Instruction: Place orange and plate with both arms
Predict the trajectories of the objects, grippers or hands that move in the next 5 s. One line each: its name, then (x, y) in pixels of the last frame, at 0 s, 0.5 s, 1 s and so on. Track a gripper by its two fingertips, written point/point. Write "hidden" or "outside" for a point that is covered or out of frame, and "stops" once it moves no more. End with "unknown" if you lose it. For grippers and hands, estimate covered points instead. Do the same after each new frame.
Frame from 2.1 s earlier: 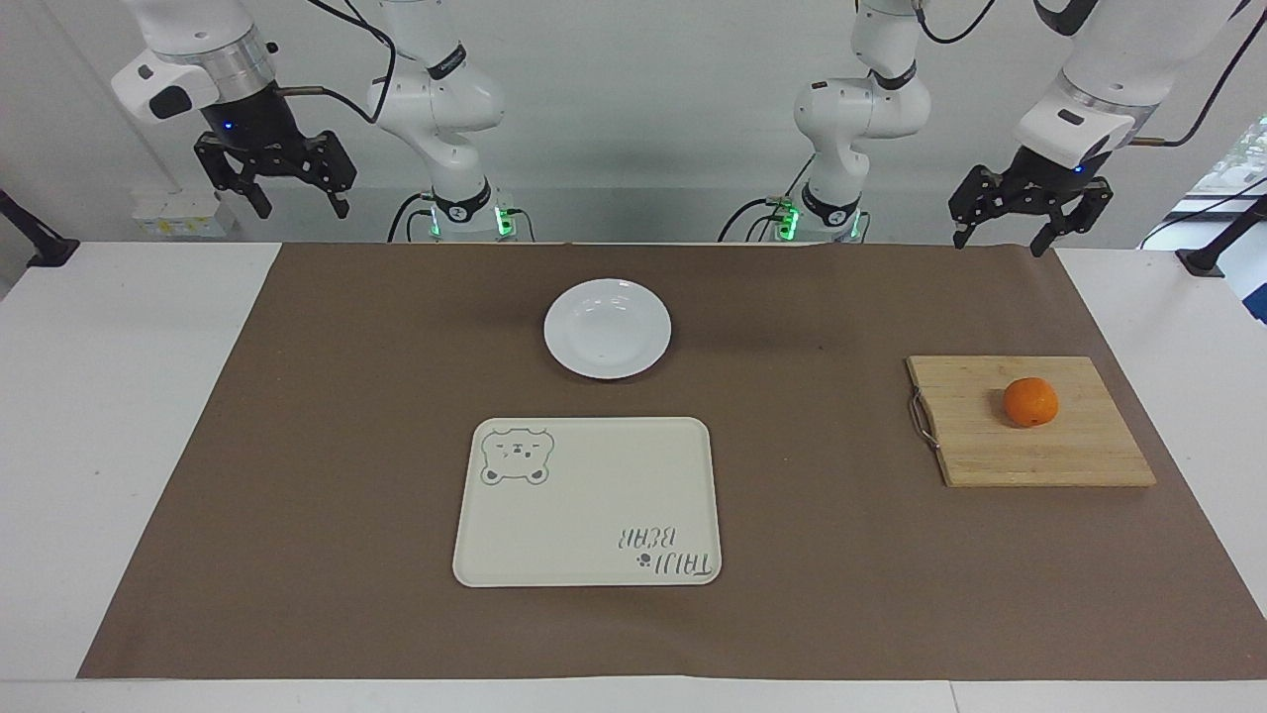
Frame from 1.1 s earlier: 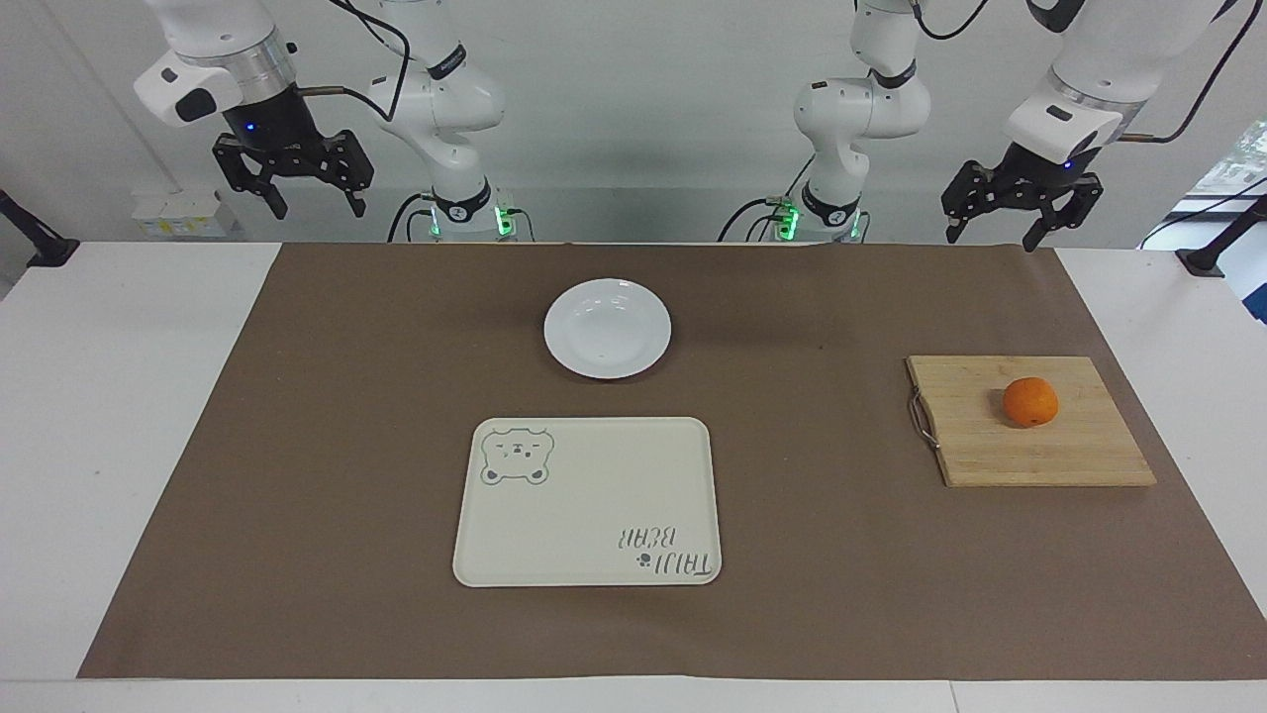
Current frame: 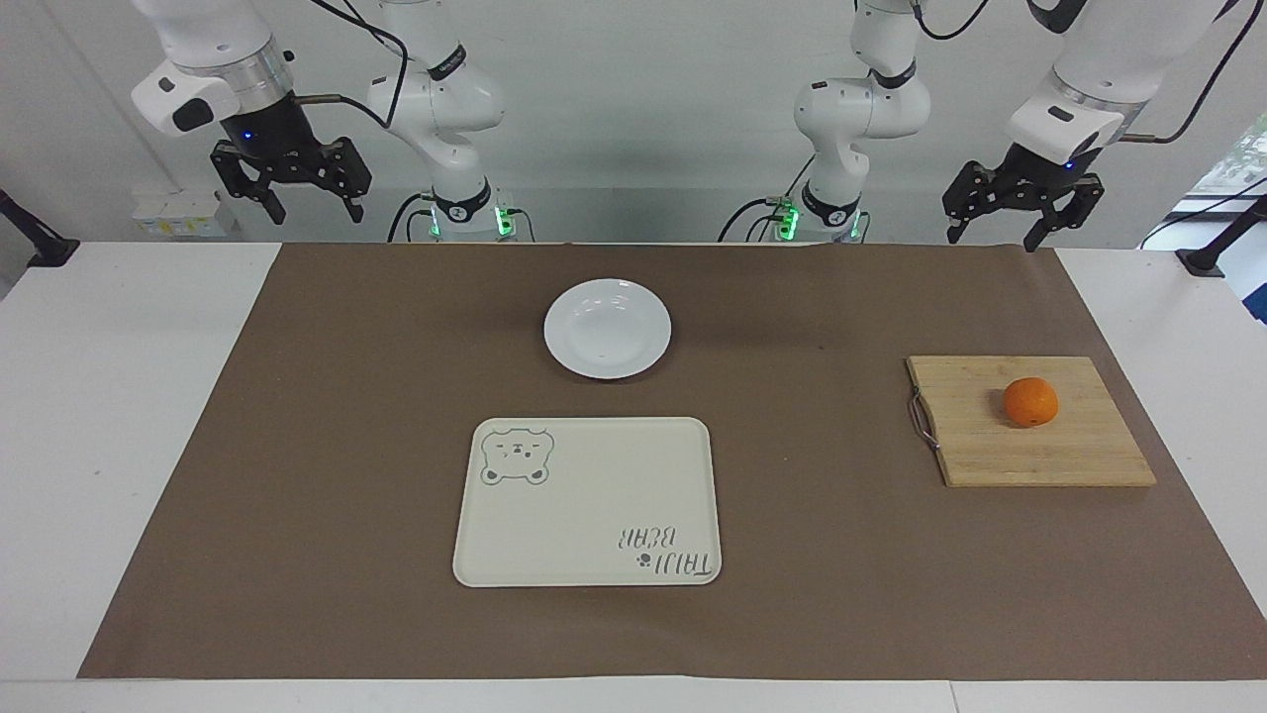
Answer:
orange: (1029, 402) (1029, 402) (1029, 402) (1029, 402) (1029, 402) (1029, 402) (1029, 404) (1007, 410) (909, 393) (727, 352) (632, 310)
robot's left gripper: (957, 238)/(1028, 244) (961, 249)/(1031, 256) (978, 279)/(1046, 286) (1000, 310)/(1065, 318) (1010, 351)/(1071, 359) (1009, 389)/(1066, 398) (1009, 400)/(1054, 407) (987, 406)/(1036, 417) (846, 386)/(894, 398) (704, 344)/(743, 362) (611, 301)/(645, 321)
robot's right gripper: (283, 218)/(356, 217) (284, 222)/(357, 222) (286, 224)/(358, 223) (289, 227)/(360, 226) (293, 240)/(363, 239) (341, 278)/(405, 273) (414, 302)/(469, 292) (470, 323)/(517, 313) (503, 332)/(544, 315) (513, 332)/(550, 311) (525, 333)/(557, 310)

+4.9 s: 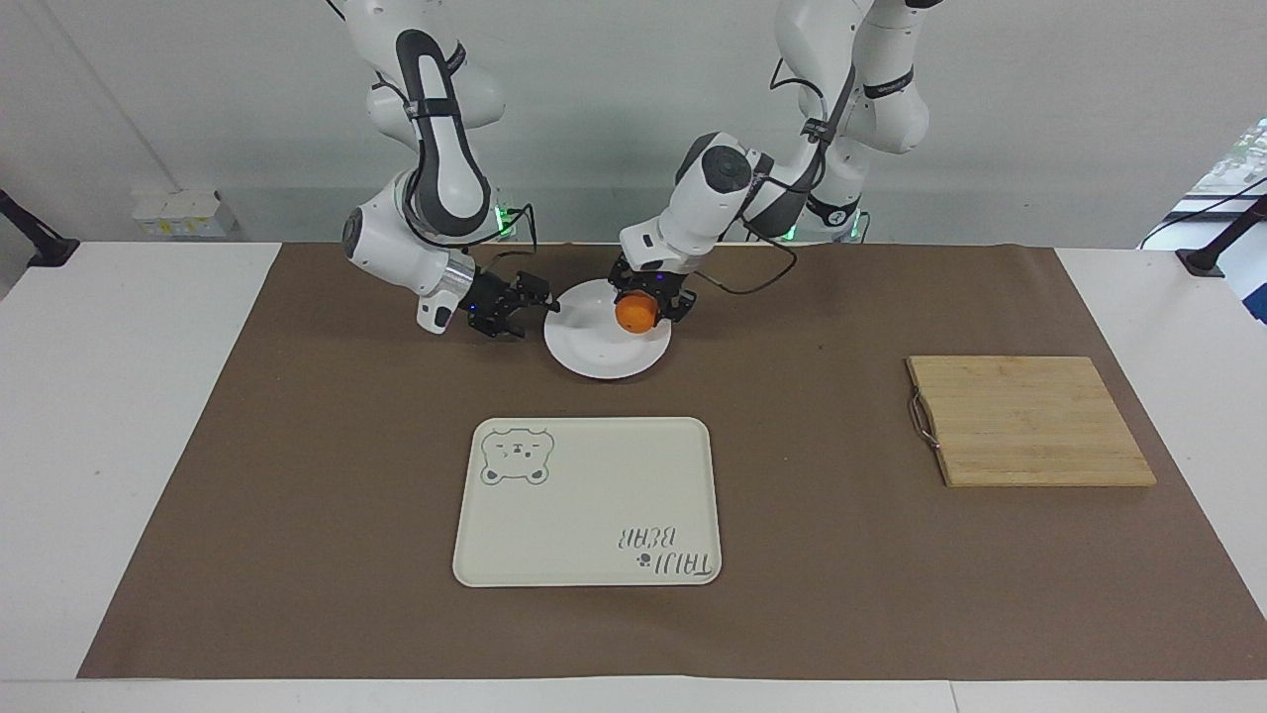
orange: (636, 311) (616, 304) (607, 308) (581, 316) (586, 312) (594, 307) (614, 305) (622, 305) (649, 315) (648, 334) (629, 333)
robot's left gripper: (617, 306)/(652, 326) (596, 298)/(631, 319) (632, 294)/(678, 317) (759, 316)/(817, 333) (892, 292)/(961, 309) (956, 262)/(1030, 277) (955, 265)/(1030, 280) (955, 263)/(1029, 279) (954, 264)/(1028, 279) stops
robot's right gripper: (524, 333)/(557, 310) (526, 332)/(558, 310) (526, 332)/(558, 309) (533, 329)/(565, 306) (543, 327)/(573, 306) (554, 323)/(567, 314) (559, 320)/(563, 318) (562, 319)/(565, 317) (567, 314)/(569, 313) (552, 307)/(553, 306) (520, 340)/(521, 338)

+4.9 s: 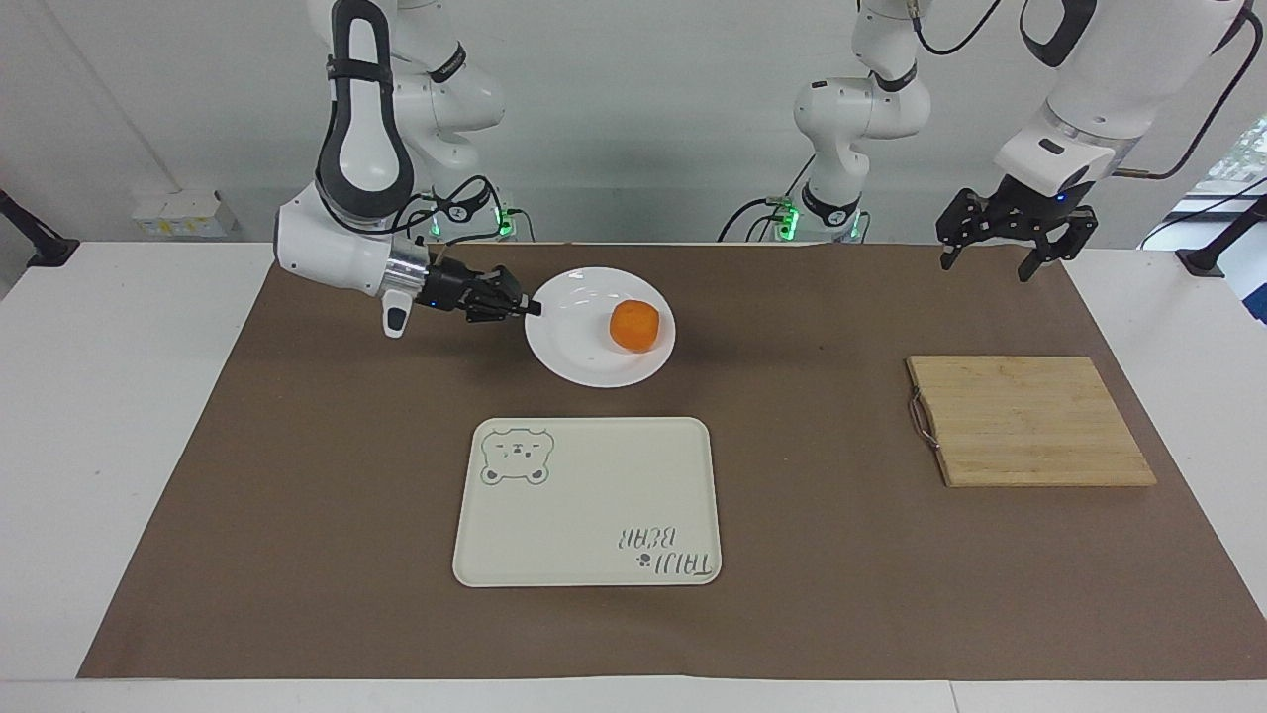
orange: (633, 325) (596, 391) (588, 509) (631, 487) (617, 500) (616, 494) stops
white plate: (600, 327) (559, 391) (577, 482) (598, 490) (596, 483) stops
robot's right gripper: (524, 333)/(526, 332) (488, 404)/(489, 403) (517, 456)/(518, 455) (535, 463)/(536, 462) (532, 459)/(533, 458) (532, 455)/(534, 454) (501, 455)/(526, 444) (417, 445)/(465, 434) (338, 412)/(400, 412) (299, 346)/(363, 348) (277, 277)/(345, 281)

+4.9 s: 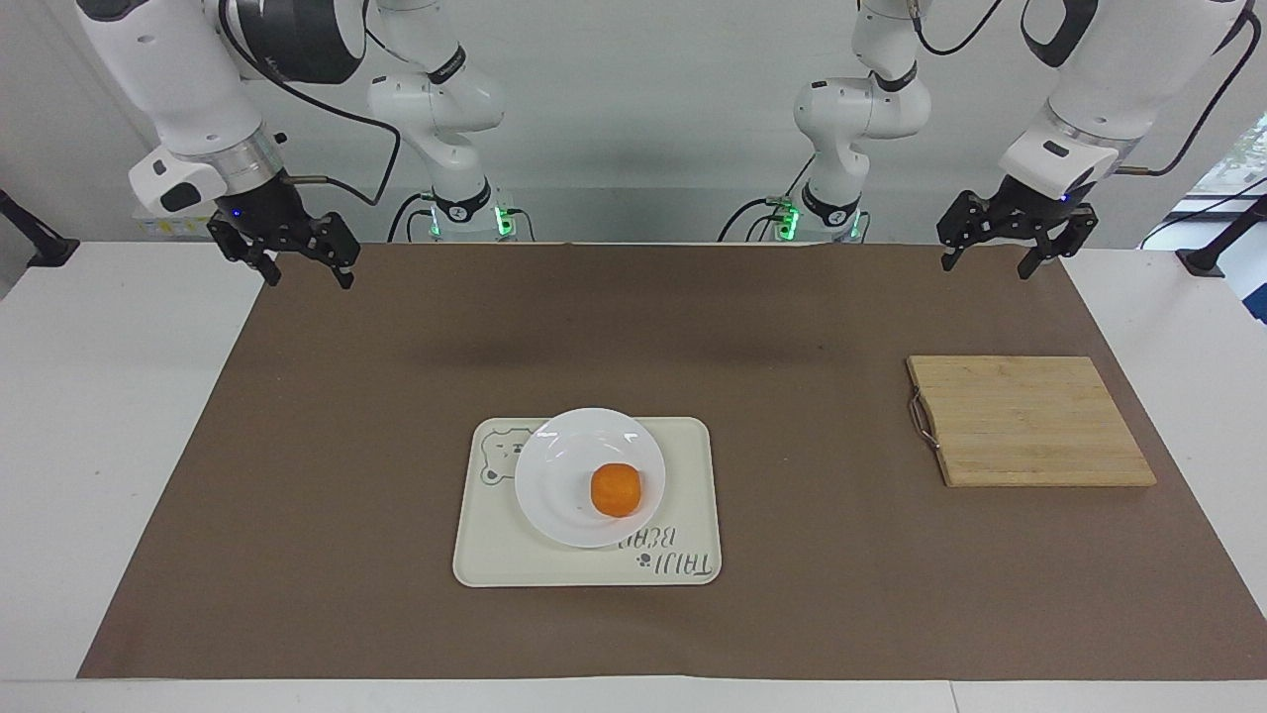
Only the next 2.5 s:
robot's left gripper: (951, 265)/(1022, 272) (951, 265)/(1022, 272) (948, 260)/(1019, 267) (946, 230)/(1014, 228) (944, 213)/(1015, 213) (946, 213)/(1017, 213)
robot's right gripper: (279, 285)/(347, 288) (270, 233)/(341, 237) (268, 202)/(340, 205) stops

